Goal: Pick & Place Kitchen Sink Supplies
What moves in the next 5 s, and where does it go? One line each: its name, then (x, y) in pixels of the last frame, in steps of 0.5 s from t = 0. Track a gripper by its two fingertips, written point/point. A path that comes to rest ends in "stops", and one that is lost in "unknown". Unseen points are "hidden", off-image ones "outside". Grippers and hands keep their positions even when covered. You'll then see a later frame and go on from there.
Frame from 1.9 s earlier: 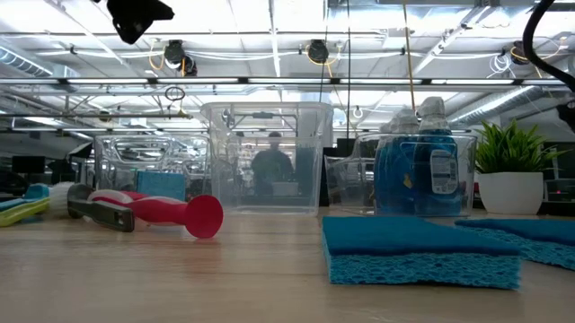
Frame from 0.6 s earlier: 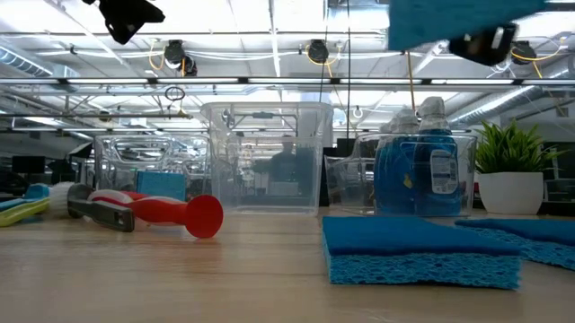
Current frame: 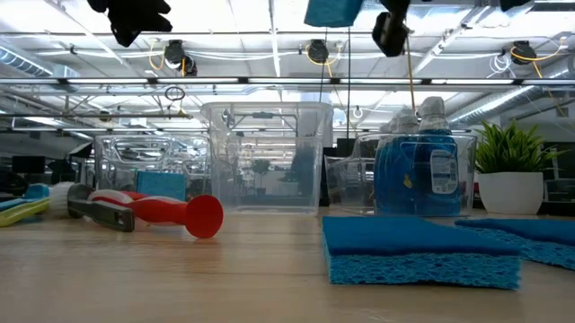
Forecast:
blue sponge: (334, 4) (308, 0) hidden hidden hidden hidden hidden hidden hidden (198, 8) (172, 34)
robot's left gripper: (175, 28)/(171, 11) (182, 29)/(182, 12) (192, 3)/outside outside outside outside outside outside outside (206, 16)/(205, 15) (181, 37)/(181, 36)

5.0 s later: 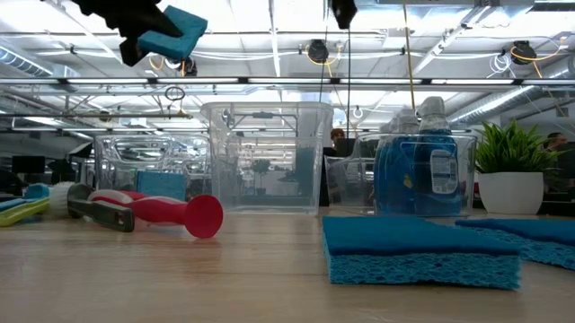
blue sponge: (172, 34) (167, 39) (168, 51) (171, 68) (173, 73) (175, 77) (175, 81) (174, 120) (172, 146) (172, 171) (174, 189)
robot's left gripper: (181, 37)/(181, 36) (177, 44)/(177, 43) (177, 47)/(177, 47) (183, 80)/(183, 80) (184, 83)/(184, 82) (184, 83)/(184, 82) (184, 85)/(184, 84) (184, 125)/(184, 125) (177, 151)/(178, 151) (180, 162)/(183, 160) (176, 162)/(187, 155)
robot's right gripper: outside outside/(345, 15) outside/(403, 18) outside outside/(438, 2) outside/(429, 15) outside/(427, 11) outside/(427, 13) outside/(426, 4) outside/(426, 6) (440, 8)/(426, 31)

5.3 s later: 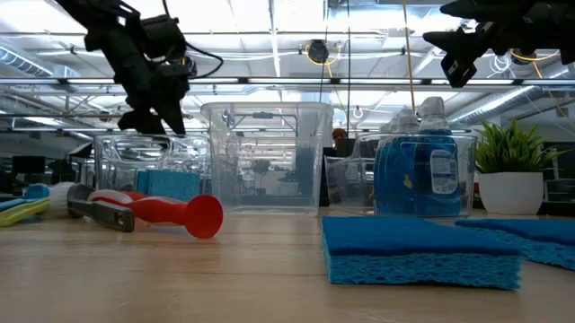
robot's left gripper: (173, 147)/(186, 135) (172, 97)/(179, 77) outside outside (166, 52)/(166, 52) (141, 84)/(141, 84) (139, 86)/(140, 85) (138, 91)/(144, 82) stops
robot's right gripper: (440, 11)/(426, 35) outside/(424, 12) outside/(424, 9) outside/(425, 3) outside outside outside (547, 23)/(531, 53) outside outside outside

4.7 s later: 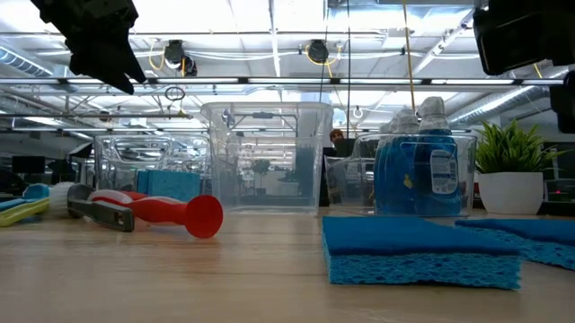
robot's right gripper: outside outside outside outside outside outside (549, 97)/(551, 113) outside outside outside outside

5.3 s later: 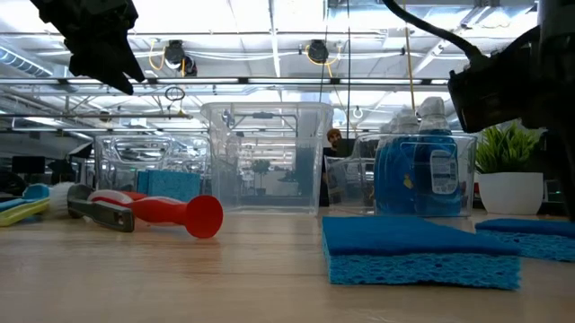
blue sponge: (540, 239) (541, 236) (543, 227) (547, 214) (548, 211) (544, 223) (546, 228) (548, 228) (549, 227) (532, 187) (447, 75)
robot's left gripper: (136, 94)/(146, 80) (136, 94)/(146, 80) (136, 94)/(146, 80) (147, 84)/(156, 65) (156, 74)/(163, 51) (156, 74)/(163, 50) (159, 71)/(166, 47) (159, 71)/(166, 47) (160, 70)/(167, 46) (161, 68)/(167, 43) (176, 42)/(177, 7)
robot's right gripper: outside outside outside outside outside outside outside outside outside outside (464, 77)/(464, 77)

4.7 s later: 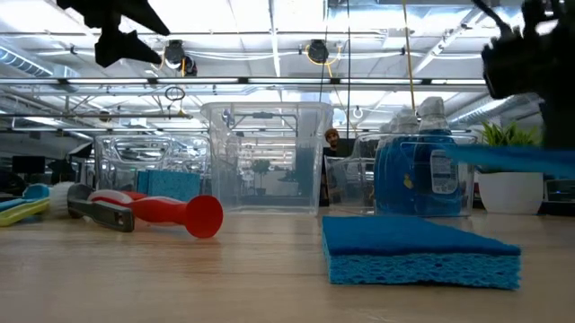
blue sponge: (519, 160) (398, 19) (340, 18) (313, 20) (308, 20) (306, 21) (297, 26) (289, 31) (247, 41) (193, 59) (177, 100)
robot's left gripper: (165, 61)/(170, 33) (197, 27)/outside (257, 15)/outside (279, 5)/outside (282, 23)/outside (308, 22)/outside (311, 22)/(313, 7) (308, 25)/(308, 23) (243, 42)/(244, 41) (193, 58)/(193, 57) (180, 100)/(180, 99)
robot's right gripper: (540, 156)/(540, 157) (406, 32)/(406, 32) (350, 22)/(350, 22) (326, 23)/(326, 23) (322, 24)/(322, 24) (323, 26)/(323, 26) (322, 24)/(322, 24) (320, 20)/(322, 27) (318, 6)/(322, 29) outside/(321, 23) outside/(320, 14)

